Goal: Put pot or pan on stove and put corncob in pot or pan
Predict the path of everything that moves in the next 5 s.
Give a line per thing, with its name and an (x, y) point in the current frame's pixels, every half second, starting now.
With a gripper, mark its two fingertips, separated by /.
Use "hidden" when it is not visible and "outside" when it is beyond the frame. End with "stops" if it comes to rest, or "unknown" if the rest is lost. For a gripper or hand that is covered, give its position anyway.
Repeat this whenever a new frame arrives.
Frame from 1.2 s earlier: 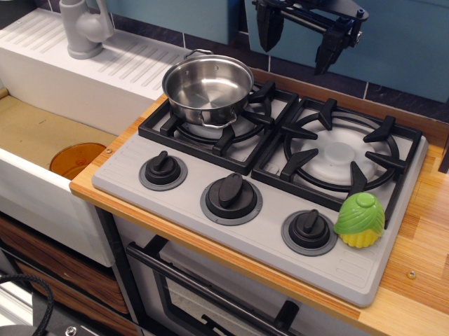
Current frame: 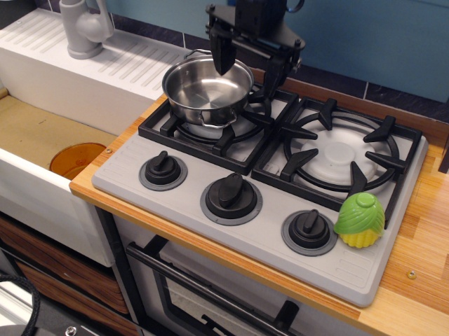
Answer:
steel pot: (208, 91) (209, 90) (215, 91) (229, 92) (279, 63) (319, 76) (334, 117) (333, 133) stops
black robot gripper: (222, 75)/(269, 98) (231, 96)/(269, 118) (242, 102)/(266, 118) (261, 105)/(274, 115) (313, 83)/(326, 93) (353, 99)/(364, 110) (365, 136)/(377, 147) (353, 139)/(390, 157) (345, 128)/(399, 155) (340, 136)/(399, 167) (336, 162)/(395, 195)

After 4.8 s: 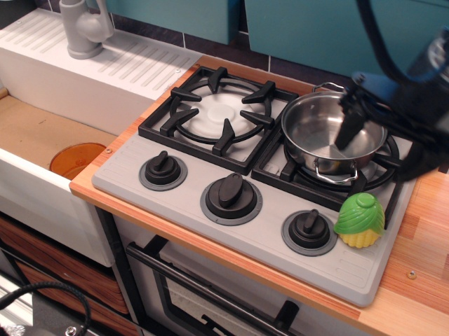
green and yellow toy corncob: (360, 220) (360, 220) (360, 219) (364, 221) (368, 223) (383, 192) (370, 116) (352, 110) (336, 124) (338, 121) (339, 121)
black robot gripper: (338, 149)/(397, 181) (330, 183)/(390, 218) (323, 210)/(380, 241) (331, 217)/(384, 244) (340, 223)/(388, 247) (352, 190)/(407, 218) (339, 114)/(392, 138) (325, 108)/(374, 133) (309, 117)/(366, 148) (263, 99)/(316, 129) (234, 101)/(285, 132)

